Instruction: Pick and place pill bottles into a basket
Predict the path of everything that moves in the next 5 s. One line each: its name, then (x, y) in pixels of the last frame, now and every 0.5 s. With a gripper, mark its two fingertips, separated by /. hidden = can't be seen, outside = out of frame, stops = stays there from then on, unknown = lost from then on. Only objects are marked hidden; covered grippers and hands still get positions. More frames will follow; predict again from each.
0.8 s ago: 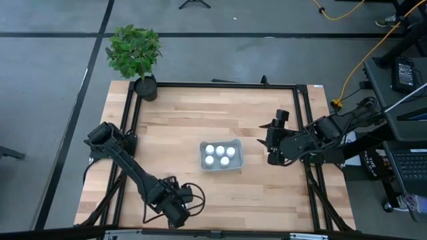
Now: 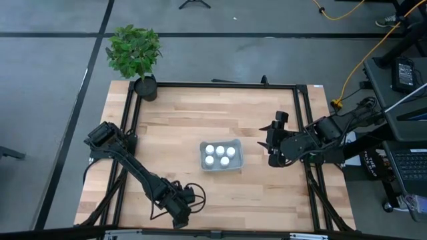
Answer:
robot's left gripper: (184, 199)/(187, 218) (185, 198)/(187, 209) (185, 202)/(187, 208) (200, 190)/(201, 197) (221, 155)/(222, 163) (231, 153)/(231, 159) (242, 154)/(241, 160) (241, 154)/(240, 160) (239, 157)/(238, 163) (239, 156)/(238, 163) (241, 155)/(238, 167)
robot's right gripper: (258, 143)/(260, 130) (258, 143)/(260, 130) (259, 142)/(260, 130) (259, 142)/(260, 130) (263, 141)/(265, 130) (270, 136)/(273, 125) (271, 135)/(275, 124) (272, 138)/(275, 127) stops

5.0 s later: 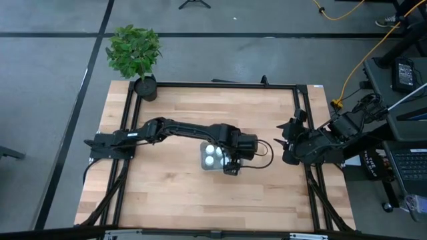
robot's left gripper: (241, 155)/(238, 167) (219, 108)/(221, 123) (164, 72)/(172, 84) (172, 107)/(176, 113) (169, 112)/(175, 113) (174, 120)/(172, 133) (170, 133)/(166, 146) (171, 128)/(169, 141) (170, 121)/(170, 134) stops
robot's right gripper: (274, 139)/(277, 128) (283, 121)/(287, 109) (309, 112)/(309, 101) (319, 124)/(313, 113) (311, 128)/(305, 118) (310, 122)/(305, 112) (306, 116)/(305, 105) (306, 116)/(304, 105) (304, 119)/(303, 108) (307, 176)/(295, 167) (287, 174)/(279, 164)

